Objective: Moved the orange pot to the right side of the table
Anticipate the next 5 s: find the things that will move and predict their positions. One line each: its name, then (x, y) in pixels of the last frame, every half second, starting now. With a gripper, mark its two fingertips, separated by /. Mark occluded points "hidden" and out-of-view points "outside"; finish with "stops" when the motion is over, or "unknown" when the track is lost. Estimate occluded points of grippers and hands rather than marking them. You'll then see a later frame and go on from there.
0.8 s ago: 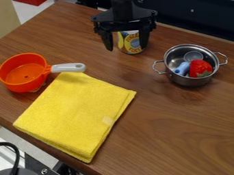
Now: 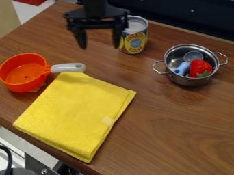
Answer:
orange pot with gray handle: (29, 72) (29, 72) (29, 72) (29, 72) (30, 72) (29, 70) (30, 63) (40, 56) (56, 49) (103, 61) (140, 83)
black robot gripper: (84, 49)/(117, 48) (67, 54)/(96, 49) (49, 59)/(76, 50) (32, 64)/(55, 51) (35, 68)/(51, 57) (41, 66)/(49, 61) (44, 57)/(50, 55) (54, 51)/(62, 50) (72, 46)/(82, 47) (123, 59)/(132, 62) (159, 85)/(168, 89)

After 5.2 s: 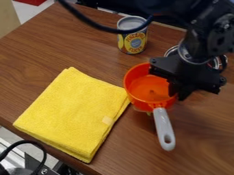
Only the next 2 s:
orange pot with gray handle: (153, 93) (165, 105) (169, 107) stops
black robot gripper: (171, 96)/(181, 100) (184, 110)/(193, 115) (182, 102)/(201, 108) (165, 75)/(202, 82) (141, 51)/(180, 52)

